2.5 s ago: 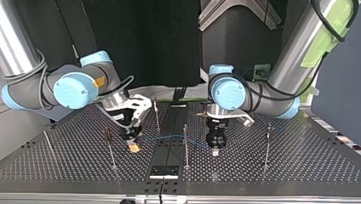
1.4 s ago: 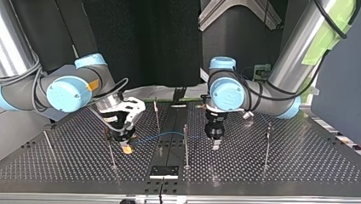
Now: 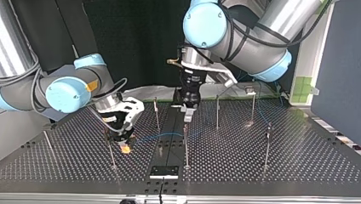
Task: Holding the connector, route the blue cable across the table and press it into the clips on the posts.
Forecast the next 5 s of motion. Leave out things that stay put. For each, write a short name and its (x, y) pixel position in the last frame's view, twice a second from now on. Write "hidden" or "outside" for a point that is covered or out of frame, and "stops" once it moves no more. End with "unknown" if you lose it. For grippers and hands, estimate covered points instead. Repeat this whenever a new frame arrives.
blue cable with connector: (208, 122) (208, 122) (208, 122) (208, 122) (208, 122) (208, 122) (208, 122) (208, 121) (209, 120) (210, 118) (211, 115)
robot's left gripper: (187, 116) (173, 122) (165, 132) (163, 139) (161, 144) (160, 145) (160, 144) (166, 141) (174, 132) (175, 117) (173, 106)
robot's right gripper: (130, 144) (130, 144) (129, 144) (130, 144) (130, 144) (130, 143) (131, 143) (131, 143) (135, 134) (135, 120) (138, 105)

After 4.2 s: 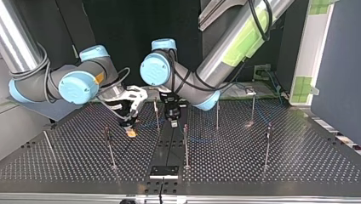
blue cable with connector: (210, 119) (211, 117) (212, 113) (212, 111) (212, 110) (212, 110) (211, 111) (209, 112) (208, 112) stops
robot's left gripper: (175, 126) (175, 113) (173, 100) (172, 92) (169, 97) (170, 106) (175, 118) (176, 118) (174, 112) (172, 108) (159, 93)
robot's right gripper: (135, 129) (137, 113) (139, 100) (137, 90) (135, 93) (132, 96) (127, 101) (122, 108) (120, 109) (121, 109) (118, 108)

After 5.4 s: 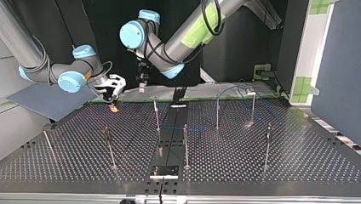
blue cable with connector: (206, 112) (205, 112) (205, 112) (205, 112) (205, 112) (205, 112) (204, 112) (203, 112) (197, 113) (192, 114) (189, 114)
robot's left gripper: (143, 88) (140, 93) (139, 98) (137, 106) (138, 105) (136, 106) (137, 106) (136, 108) (131, 118) (129, 123) (127, 131)
robot's right gripper: (117, 106) (110, 108) (112, 106) (113, 106) (113, 106) (113, 106) (113, 106) (107, 114) (95, 120) (85, 125) (84, 128)

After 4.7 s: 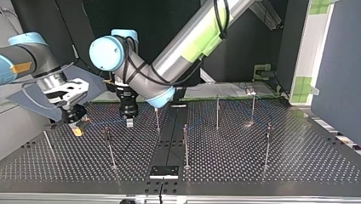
robot's left gripper: (130, 126) (126, 134) (128, 141) (132, 146) (130, 142) (131, 137) (120, 130) (125, 118) (130, 116) (132, 108) (140, 95)
robot's right gripper: (84, 127) (82, 129) (76, 135) (76, 137) (74, 137) (74, 136) (75, 136) (76, 136) (78, 136) stops

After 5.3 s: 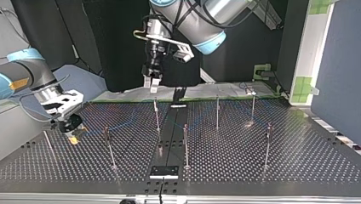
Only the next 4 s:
robot's left gripper: (151, 89) (163, 77) (171, 67) (179, 58) (185, 51) stops

